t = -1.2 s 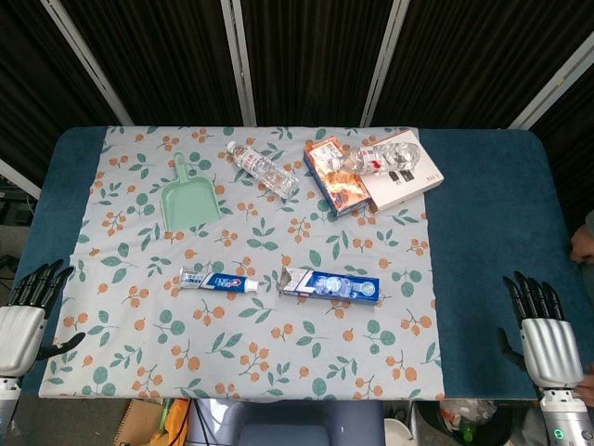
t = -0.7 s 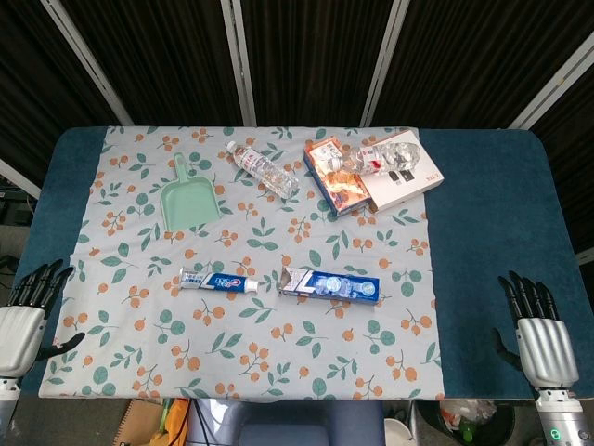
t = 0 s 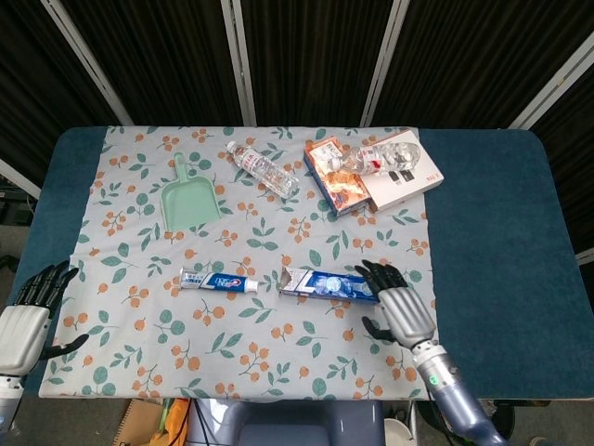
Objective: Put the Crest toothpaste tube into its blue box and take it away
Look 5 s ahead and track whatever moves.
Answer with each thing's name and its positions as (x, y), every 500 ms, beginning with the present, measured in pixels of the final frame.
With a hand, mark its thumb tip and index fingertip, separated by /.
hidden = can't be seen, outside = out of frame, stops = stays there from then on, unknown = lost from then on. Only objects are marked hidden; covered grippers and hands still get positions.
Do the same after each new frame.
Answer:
Crest toothpaste tube: (219, 282) (219, 282) (219, 282) (219, 282) (219, 282) (219, 282) (219, 282) (220, 277) (230, 258) (253, 246) (271, 250)
blue toothpaste box: (329, 285) (329, 285) (329, 288) (332, 297) (348, 292) (362, 284) (366, 282) (368, 282) (370, 283) (365, 285) (365, 287)
left robot hand: (87, 336)/(78, 269) (87, 336)/(77, 269) (89, 337)/(80, 269) (94, 333)/(87, 269) (118, 308)/(123, 262) (171, 291)/(182, 261) (190, 290)/(200, 266) (198, 288)/(208, 267) (202, 268)/(211, 249) (221, 248)/(232, 231) (239, 248)/(251, 231)
right robot hand: (364, 318)/(355, 267) (315, 309)/(305, 260) (324, 306)/(315, 262) (327, 309)/(321, 281) (343, 305)/(337, 278) (361, 298)/(357, 271) (365, 296)/(362, 269) (367, 296)/(365, 268) (369, 297)/(367, 269) (363, 300)/(362, 271) (363, 302)/(363, 272)

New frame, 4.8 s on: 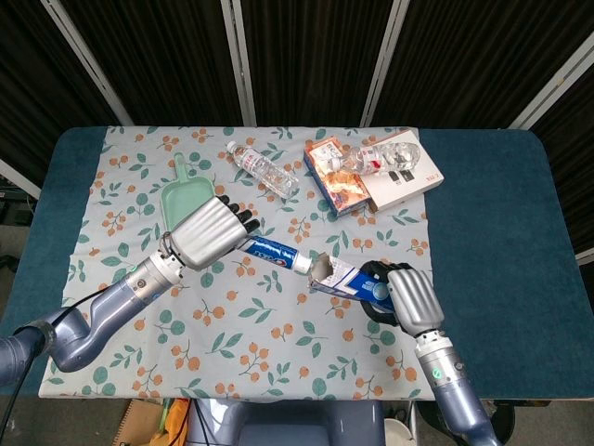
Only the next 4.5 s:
Crest toothpaste tube: (264, 248) (282, 252) (305, 263) (346, 257) (372, 244) (395, 230) (449, 217) hidden hidden hidden
blue toothpaste box: (364, 286) (366, 287) (368, 286) (381, 280) (397, 270) (411, 260) (451, 240) (471, 235) (417, 267) (381, 295)
left robot hand: (231, 248)/(243, 230) (251, 249)/(264, 232) (275, 256)/(286, 239) (322, 246)/(337, 211) (344, 238)/(368, 200) (341, 230)/(370, 190) (164, 232)/(171, 189) (105, 305)/(113, 260) (108, 315)/(114, 267) (109, 314)/(114, 266)
right robot hand: (362, 301)/(361, 271) (366, 303)/(365, 272) (369, 302)/(368, 271) (377, 294)/(382, 261) (390, 282)/(402, 248) (405, 270)/(422, 237) (444, 256)/(476, 224) (462, 251)/(499, 224) (415, 282)/(433, 254) (384, 312)/(390, 282)

